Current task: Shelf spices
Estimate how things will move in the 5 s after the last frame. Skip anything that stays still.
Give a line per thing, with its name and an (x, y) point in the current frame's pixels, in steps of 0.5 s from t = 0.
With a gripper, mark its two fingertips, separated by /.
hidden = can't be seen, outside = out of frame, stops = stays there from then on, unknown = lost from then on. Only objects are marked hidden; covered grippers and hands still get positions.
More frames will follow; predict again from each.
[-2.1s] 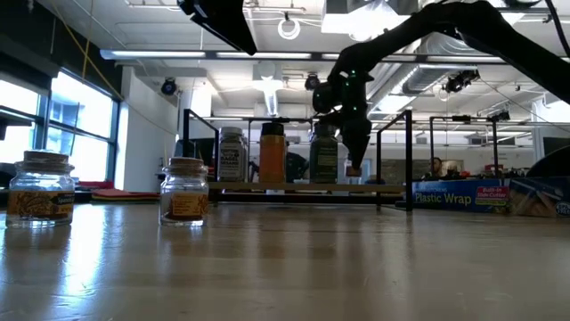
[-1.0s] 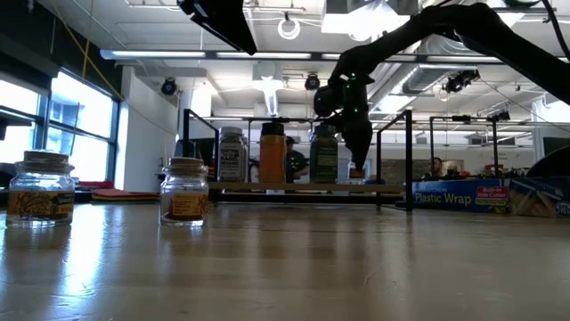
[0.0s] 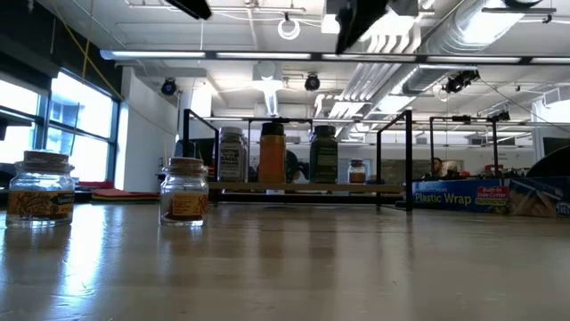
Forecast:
small glass saffron jar: (184, 192) (184, 192) (184, 192) (184, 192) (233, 162) (330, 115) (361, 132) (361, 166) (362, 169) (364, 170) (370, 170)
black-framed wooden spice rack with three tall bottles: (297, 162) (297, 162) (297, 162) (297, 162) (297, 162) (297, 162) (298, 162) (300, 162) (300, 162) (303, 162) (309, 162)
robot's left gripper: (206, 16)/(214, 18) (141, 73)/(157, 66) (122, 64)/(139, 49) (128, 60)/(146, 45) (129, 60)/(146, 45) (129, 49)/(145, 31) (140, 52)/(157, 37) stops
robot's right gripper: (347, 50)/(337, 57) (258, 33)/(246, 52) (162, 144)/(169, 149) (175, 179)/(182, 177) (189, 174)/(192, 175) (352, 115)/(352, 115) (352, 132)/(355, 133) (352, 165)/(355, 165) (356, 168)/(360, 166) (356, 169)/(362, 166) (354, 148)/(361, 144)

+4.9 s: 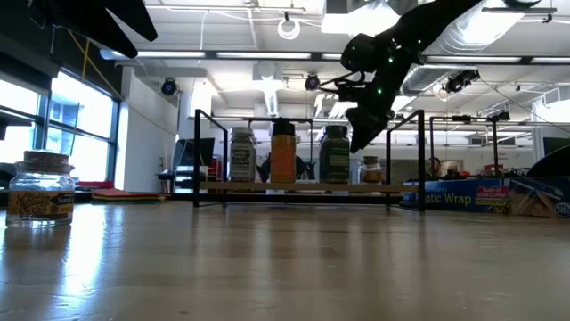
small glass saffron jar: (41, 190) (41, 190) (41, 190) (41, 190) (41, 190) (56, 190) (145, 191) (197, 192) (307, 194) (388, 197) (393, 198)
robot's left gripper: (138, 55)/(155, 40) (138, 55)/(155, 40) (139, 54)/(156, 40) (139, 54)/(156, 40) outside outside (170, 156)/(168, 148) (158, 145)/(151, 135) (264, 188)/(266, 178) (236, 181)/(237, 176) (214, 190)/(216, 188)
robot's right gripper: (353, 152)/(360, 148) (372, 136)/(372, 136) (373, 163)/(373, 163) (377, 166)/(377, 166) (371, 79)/(371, 79) outside outside outside outside (408, 48)/(381, 73) (396, 183)/(364, 182)

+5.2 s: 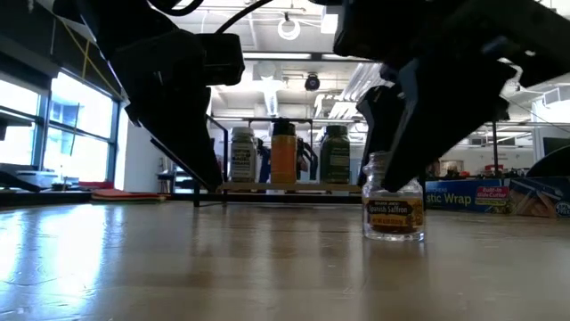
small glass saffron jar: (393, 198) (423, 190) (447, 198) (463, 200) (459, 195) (450, 188) (442, 181) (396, 172) (396, 191) stops
robot's left gripper: (216, 189)/(217, 187) (217, 187)/(219, 186) (214, 185)/(216, 184) (219, 182)/(222, 180) (222, 180)/(224, 177) (222, 180)/(224, 177) (215, 177)/(216, 174) (201, 168)/(200, 165) stops
robot's right gripper: (390, 188)/(367, 186) (383, 97)/(383, 97) (442, 125)/(441, 125) (497, 182)/(473, 170) (484, 189)/(461, 179) (502, 212)/(472, 203) (467, 199)/(450, 194) (373, 144)/(362, 150) (387, 181)/(373, 181) (397, 185)/(381, 182) (399, 172)/(382, 173)

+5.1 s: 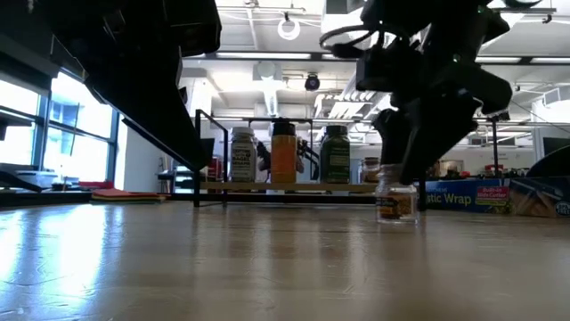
small glass saffron jar: (396, 193) (397, 193) (400, 177) (381, 148) (378, 165) stops
robot's left gripper: (201, 170)/(200, 166) (202, 170)/(201, 166) (203, 170)/(203, 166) (207, 167)/(208, 162) (207, 167)/(208, 162) (207, 167)/(207, 162) (208, 167)/(208, 162) (209, 166)/(210, 161) (210, 165)/(211, 160) (210, 165)/(210, 160) outside
robot's right gripper: (405, 183)/(385, 183) (398, 189)/(382, 188) (394, 171)/(387, 172) (373, 137)/(373, 137) (373, 158)/(375, 156) (368, 148)/(371, 144) (387, 145)/(386, 146) (379, 150)/(379, 150) (379, 156)/(379, 157) (374, 155)/(373, 155) (368, 78)/(367, 80)

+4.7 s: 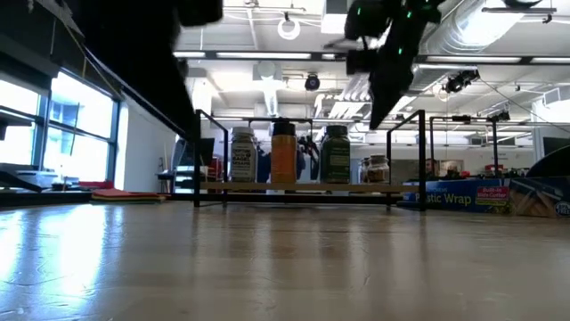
small glass saffron jar: hidden hidden (4, 189) (113, 191) (221, 194) (330, 196) (330, 196) (336, 193) (359, 157) (387, 121) (383, 152)
robot's left gripper: (199, 144)/(196, 138) outside outside (37, 163)/(36, 163) (274, 177)/(274, 177) (199, 178)/(199, 178) (106, 214)/(106, 214) (107, 212)/(107, 212) (111, 210)/(111, 210) (119, 206)/(119, 206) (122, 204)/(121, 204)
robot's right gripper: (372, 131)/(372, 131) (368, 46)/(366, 49) (382, 9)/(378, 14) (388, 10)/(380, 19) outside/(400, 11) (395, 17)/(373, 44) (345, 134)/(315, 141) (340, 184)/(316, 183) (378, 119)/(363, 120) (385, 125)/(383, 125) (380, 143)/(379, 143)

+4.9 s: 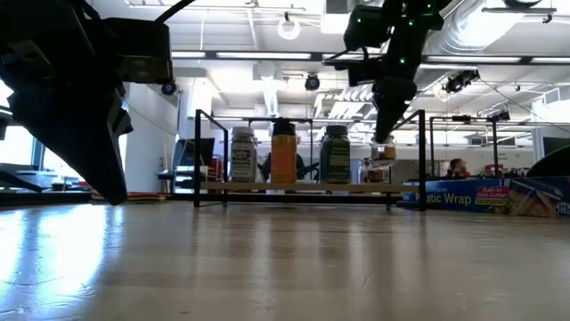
small glass saffron jar: (383, 150) (385, 161) (386, 168) stops
robot's left gripper: (121, 205)/(121, 205) (124, 203)/(124, 203) (123, 203)/(123, 203) (119, 204)/(119, 204) (192, 64)/(192, 64) (170, 68)/(170, 67) (147, 75)/(146, 75) stops
robot's right gripper: (378, 141)/(378, 140) (383, 155)/(383, 154) (379, 154)/(378, 151) (373, 130)/(374, 126) (415, 38)/(407, 51) (481, 32)/(461, 57) (490, 33)/(466, 62) (484, 47)/(458, 73) (448, 95)/(437, 109) (448, 100)/(437, 113) (448, 100)/(437, 113)

